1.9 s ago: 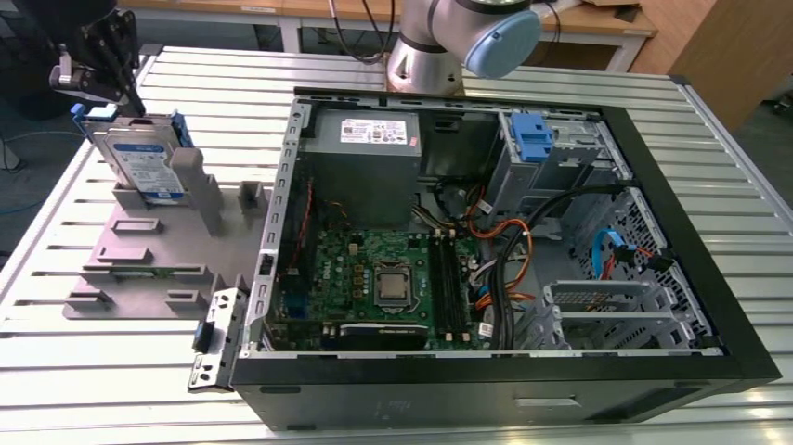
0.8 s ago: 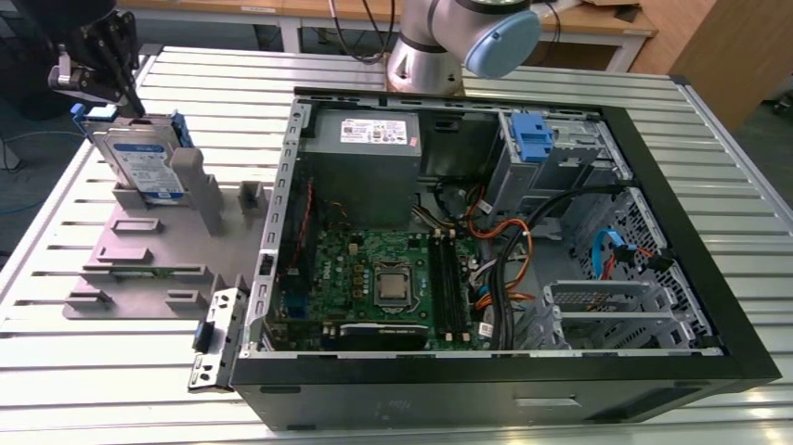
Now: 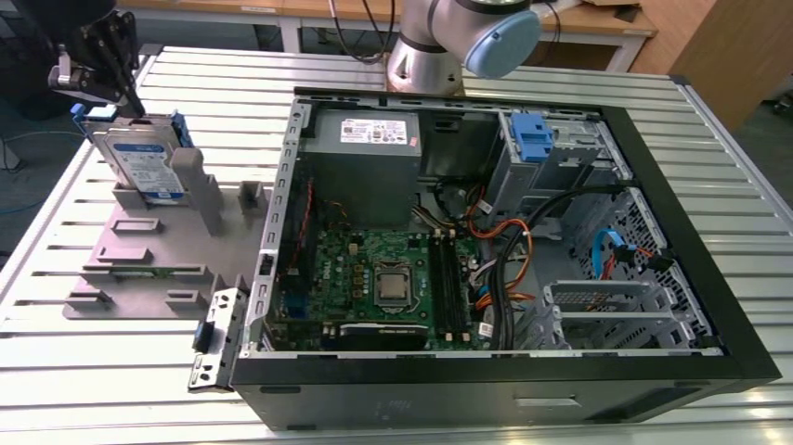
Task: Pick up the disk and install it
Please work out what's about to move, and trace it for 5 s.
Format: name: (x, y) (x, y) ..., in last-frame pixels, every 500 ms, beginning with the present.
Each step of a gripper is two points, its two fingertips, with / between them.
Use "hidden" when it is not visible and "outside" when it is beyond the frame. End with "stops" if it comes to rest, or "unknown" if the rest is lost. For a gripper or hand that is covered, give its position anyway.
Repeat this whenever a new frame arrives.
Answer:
gripper: (138, 117)/(137, 117) (139, 115)/(136, 119) (142, 108)/(132, 126) (144, 101)/(129, 130) (145, 99)/(127, 132) (146, 106)/(128, 138) (148, 112)/(131, 144) (150, 118)/(133, 150) stops

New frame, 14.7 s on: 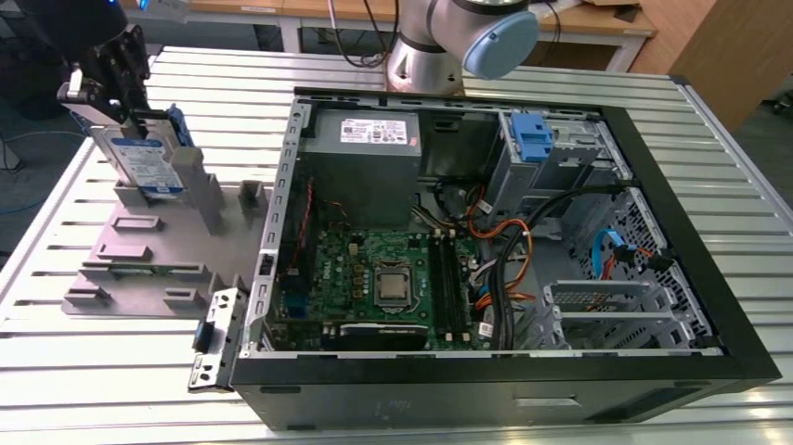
hard disk in blue caddy: (140, 151) (140, 151) (140, 151) (140, 151) (140, 151) (140, 150) (138, 149) (133, 140) (128, 128) (121, 114) (115, 100)
gripper: (147, 124)/(140, 138) (147, 124)/(140, 138) (147, 124)/(140, 139) (147, 124)/(140, 139) (147, 124)/(140, 139) (147, 124)/(140, 139) (145, 120)/(137, 134) (140, 110)/(132, 125) (133, 96)/(125, 110) (126, 80)/(117, 95) (117, 61)/(107, 76)

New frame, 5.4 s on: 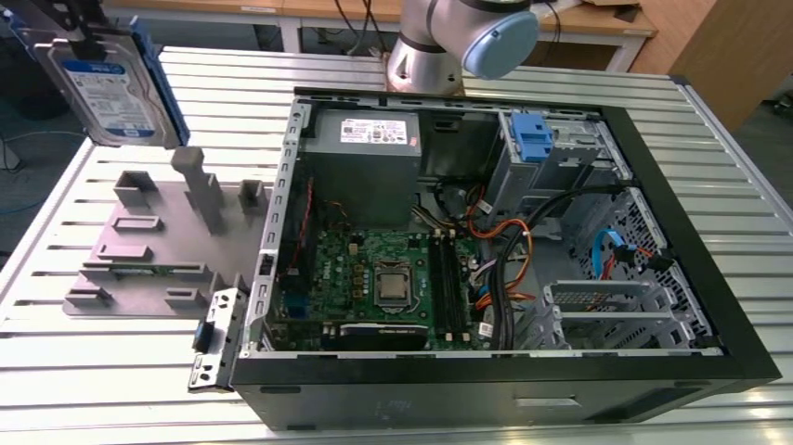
hard disk in blue caddy: (108, 84) (97, 66) (88, 49) (82, 36) (77, 23) (72, 12) (72, 12) (81, 12) (92, 13) (105, 14) (115, 14)
gripper: (109, 45)/(99, 60) (99, 24)/(88, 38) (87, 0)/(75, 14) outside outside outside outside outside outside outside outside

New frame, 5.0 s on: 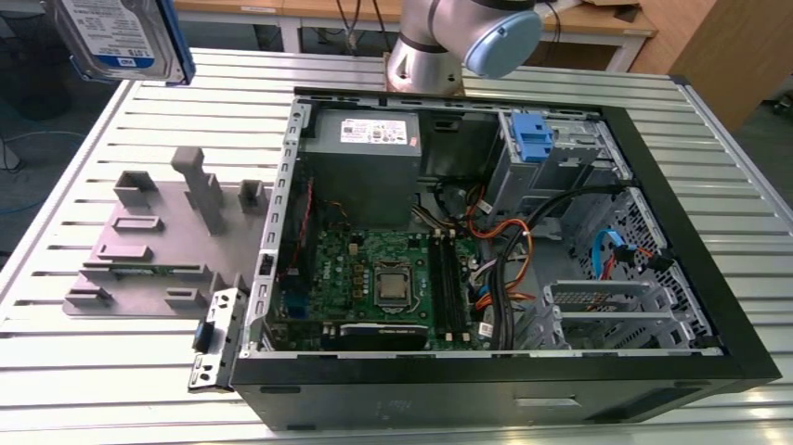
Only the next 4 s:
hard disk in blue caddy: (115, 14) (116, 14) (119, 14) (124, 14) (128, 15) (131, 15) stops

